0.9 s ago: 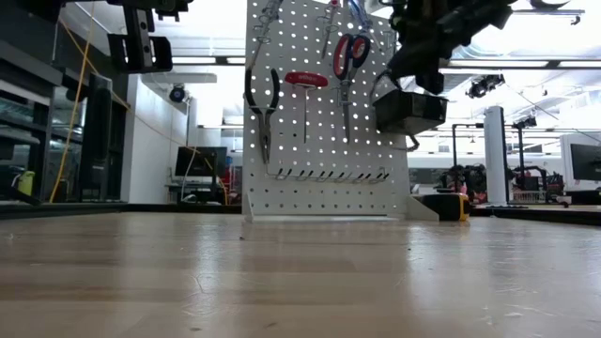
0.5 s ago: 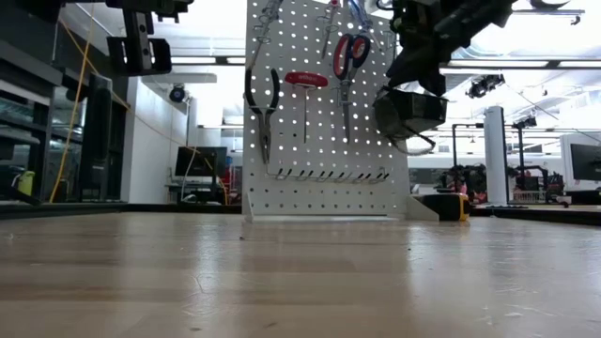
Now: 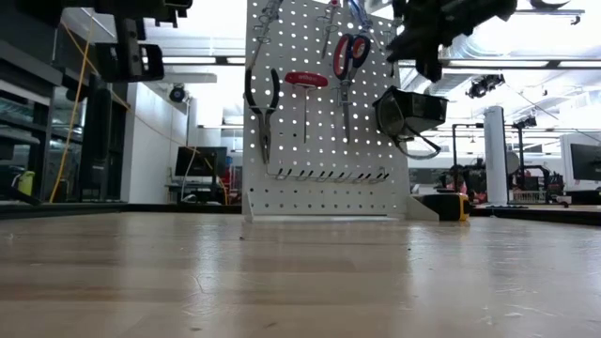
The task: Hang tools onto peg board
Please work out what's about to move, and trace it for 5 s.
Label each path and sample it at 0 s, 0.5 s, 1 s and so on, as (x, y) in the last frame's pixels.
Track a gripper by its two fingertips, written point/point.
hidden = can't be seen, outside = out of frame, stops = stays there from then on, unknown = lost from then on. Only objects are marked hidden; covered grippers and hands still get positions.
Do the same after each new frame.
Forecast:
robot's left gripper: outside outside (258, 21)/(258, 21) (256, 64)/(256, 64) (246, 84)/(246, 84) (233, 93)/(233, 93) (210, 43)/(210, 43) (194, 30)/(194, 30) (171, 75)/(171, 75) (171, 80)/(171, 80) (171, 80)/(171, 80)
robot's right gripper: (385, 56)/(385, 64) outside (433, 3)/(433, 3) outside outside outside outside outside outside (424, 32)/(424, 32) (438, 88)/(438, 88)

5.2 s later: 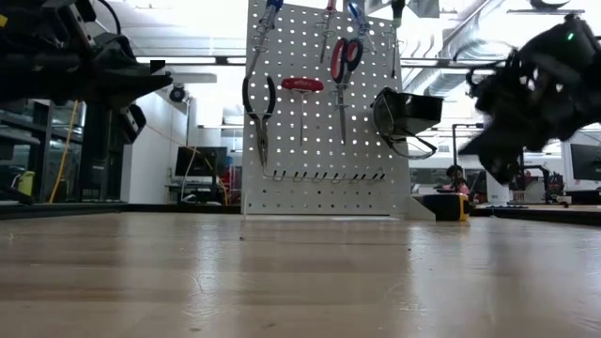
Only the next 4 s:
robot's left gripper: (171, 80)/(171, 80) (156, 56)/(156, 56) (141, 41)/(141, 40) (137, 70)/(137, 70) stops
robot's right gripper: (453, 145)/(453, 145) (481, 177)/(481, 177) (478, 66)/(478, 66) (479, 79)/(479, 79) stops

